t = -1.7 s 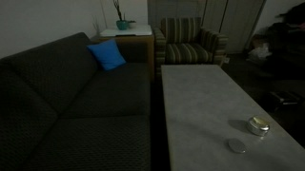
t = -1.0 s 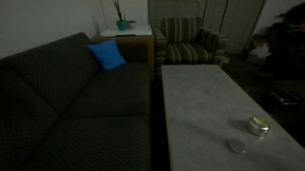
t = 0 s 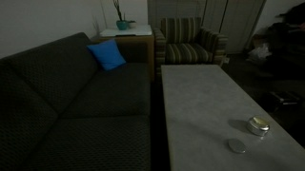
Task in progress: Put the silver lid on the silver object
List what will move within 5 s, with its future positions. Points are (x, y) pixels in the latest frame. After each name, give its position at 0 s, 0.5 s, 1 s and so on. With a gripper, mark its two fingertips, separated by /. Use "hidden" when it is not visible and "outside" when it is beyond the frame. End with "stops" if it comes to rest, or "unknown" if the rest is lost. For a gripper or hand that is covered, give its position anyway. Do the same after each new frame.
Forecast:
gripper: outside outside outside outside outside (285, 26)/(272, 28) (288, 18)/(275, 20) (288, 19)/(274, 20) (274, 40)/(264, 48) (244, 70)/(237, 78) (242, 68)/(235, 76)

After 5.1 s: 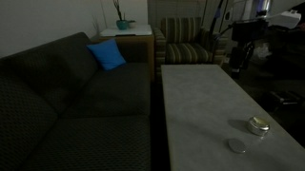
gripper: (242, 69)/(235, 77) (240, 96)/(233, 106) (236, 127)/(231, 138) (233, 126)/(228, 136) (233, 131)/(227, 142) (235, 137)/(225, 146) (245, 144)/(231, 150) (241, 143)/(227, 146) (240, 142)/(222, 142) (242, 143)/(220, 141) (242, 144)/(220, 141)

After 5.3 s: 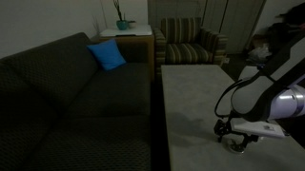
round silver lid: (235, 146) (235, 146) (235, 146) (240, 148) (245, 149) (251, 150) (262, 145) (274, 141) (279, 139) (279, 139) (284, 132)
gripper: (242, 145)/(220, 141) (241, 145)/(225, 142) (241, 145)/(225, 142) (248, 143)/(233, 140) (259, 141)/(243, 140) (253, 144)/(238, 146) (263, 137)/(247, 140) (277, 129)/(261, 134) (279, 129)/(263, 134) (279, 129)/(263, 134) (281, 125)/(265, 129)

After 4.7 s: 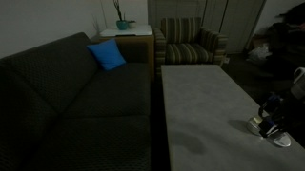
round silver lid: (279, 139) (288, 126) (287, 109) (281, 112) (274, 119) (272, 119) (278, 116) (268, 113) (264, 118) (260, 121) (259, 121)
gripper: (278, 129)/(263, 134) (289, 117)/(272, 121) (289, 100)/(273, 103) (285, 106)/(269, 107) (277, 118)/(260, 118) (275, 116)/(258, 117) (284, 113)/(267, 113) (272, 112)/(256, 109) (268, 117)/(253, 113) (268, 121)/(252, 117) (267, 121)/(251, 116)

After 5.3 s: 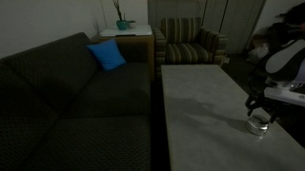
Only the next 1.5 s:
gripper: (270, 121)/(250, 116) (272, 121)/(249, 114) (289, 119)/(263, 114) outside/(278, 113)

